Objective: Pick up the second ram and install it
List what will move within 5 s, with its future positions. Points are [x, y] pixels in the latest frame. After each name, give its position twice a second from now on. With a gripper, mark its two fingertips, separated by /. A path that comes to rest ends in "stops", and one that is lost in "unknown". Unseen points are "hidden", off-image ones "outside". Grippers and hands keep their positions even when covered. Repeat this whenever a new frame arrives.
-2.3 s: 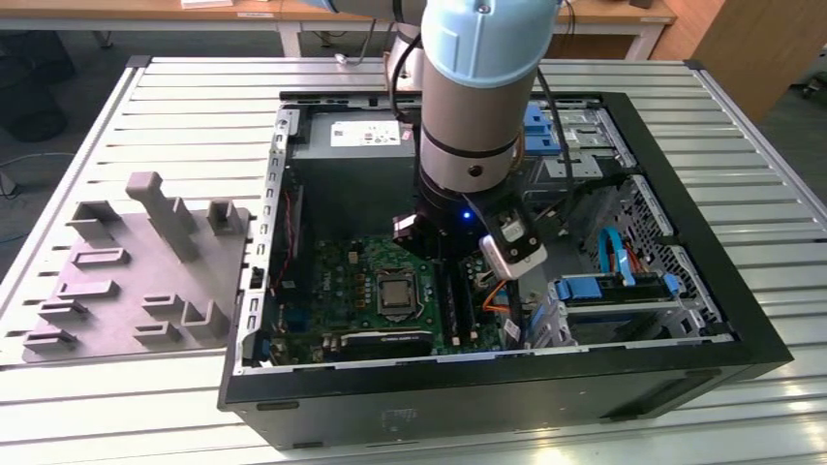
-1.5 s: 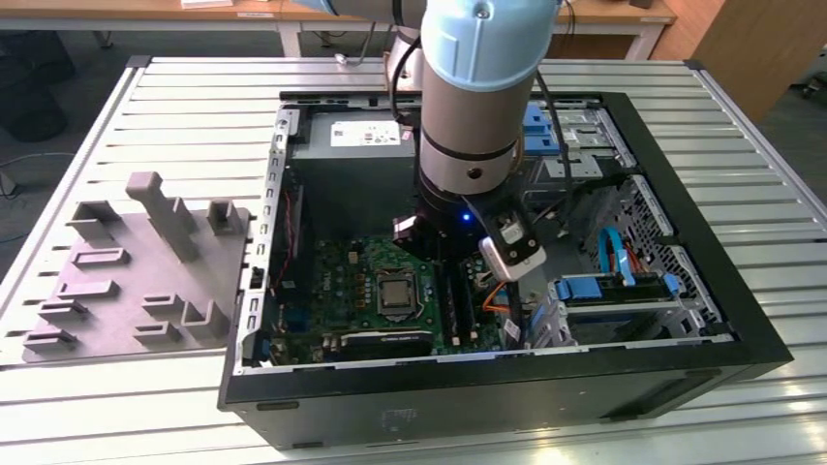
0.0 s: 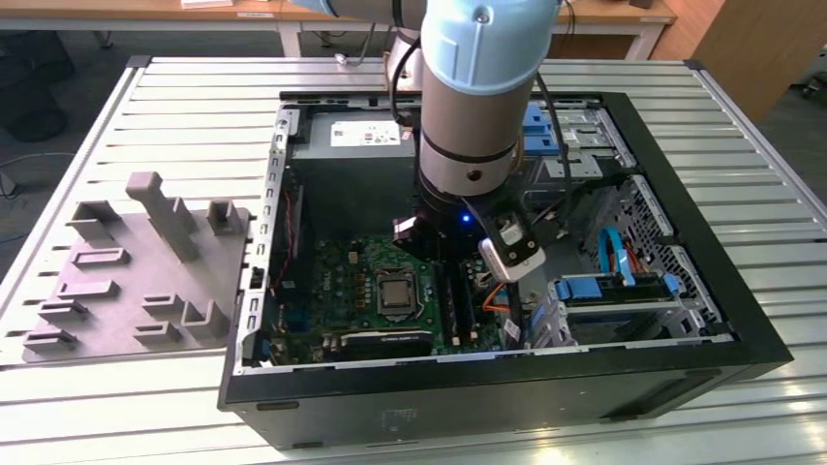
gripper: [450, 273]/[448, 273] [450, 273]/[448, 273] [450, 272]/[448, 272] [450, 271]/[447, 271] [450, 271]/[447, 271] [450, 271]/[447, 271] [450, 271]/[446, 271] [453, 271]/[444, 271] [454, 266]/[445, 266] [455, 260]/[446, 260] [456, 256]/[447, 256]

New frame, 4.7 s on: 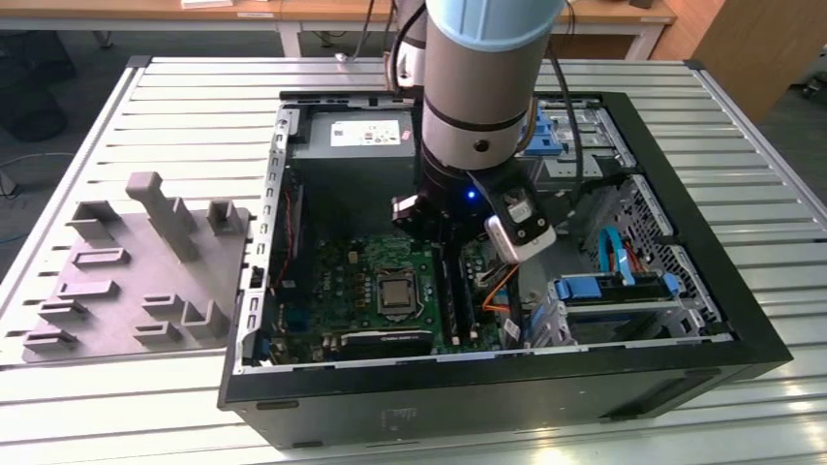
gripper: [456, 257]/[447, 258] [456, 255]/[447, 256] [456, 255]/[448, 256] [452, 255]/[452, 255] [452, 255]/[452, 255] [452, 254]/[452, 254] [452, 252]/[451, 252] [451, 248]/[450, 248] [450, 244]/[449, 244] stops

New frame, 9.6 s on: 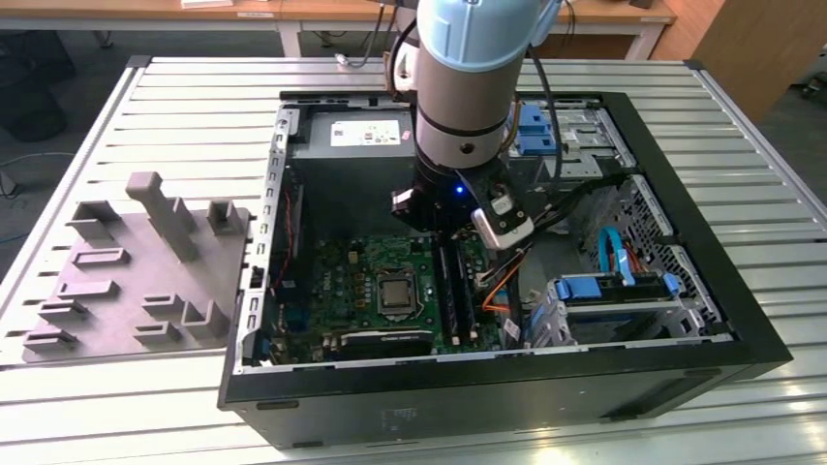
gripper: [445, 244]/[444, 244] [445, 245]/[444, 245] [445, 243]/[445, 243] [446, 237]/[445, 237] [447, 232]/[446, 232] [447, 232]/[446, 232] [447, 236]/[447, 236] [449, 244]/[448, 244] [450, 254]/[450, 254] [451, 262]/[450, 262] [452, 270]/[451, 270]

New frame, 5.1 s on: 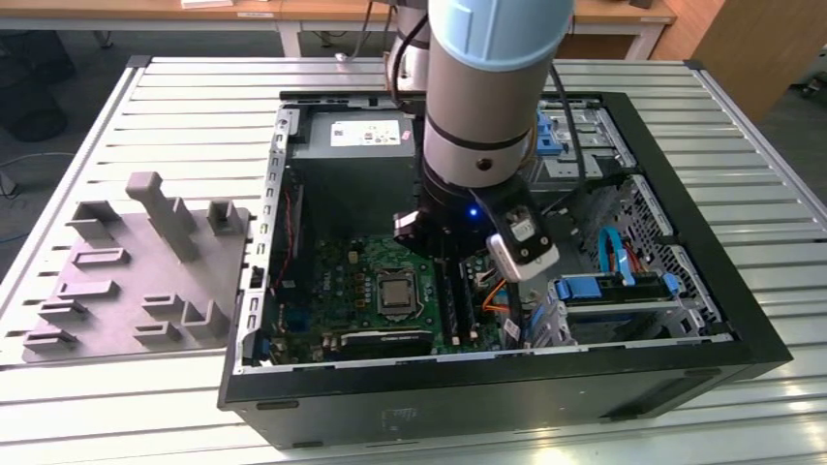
gripper: [452, 272]/[452, 272] [454, 279]/[453, 279] [456, 283]/[455, 283] [457, 291]/[457, 291] [458, 297]/[457, 298] [459, 306]/[459, 306] [460, 312]/[460, 312] stops

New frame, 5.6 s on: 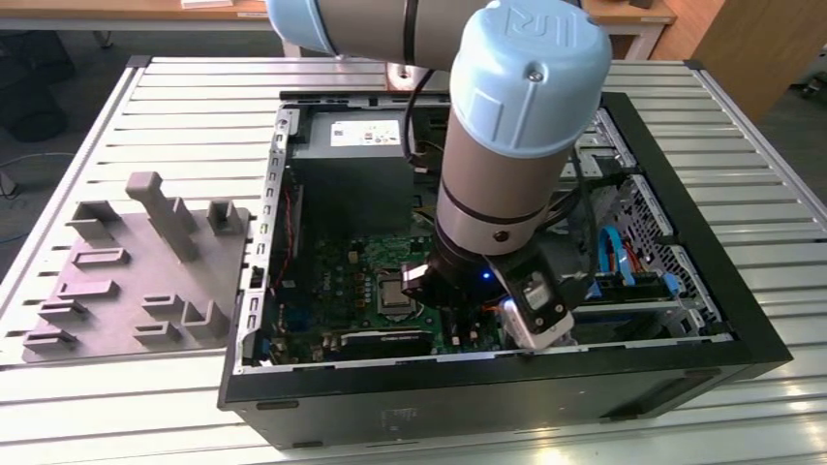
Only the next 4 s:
gripper: [459, 318]/[458, 318] [459, 319]/[458, 319] [458, 320]/[458, 320] [458, 320]/[458, 320] [459, 317]/[459, 317] [461, 312]/[460, 312] [463, 306]/[462, 306] [464, 303]/[463, 303] [462, 292]/[461, 292]

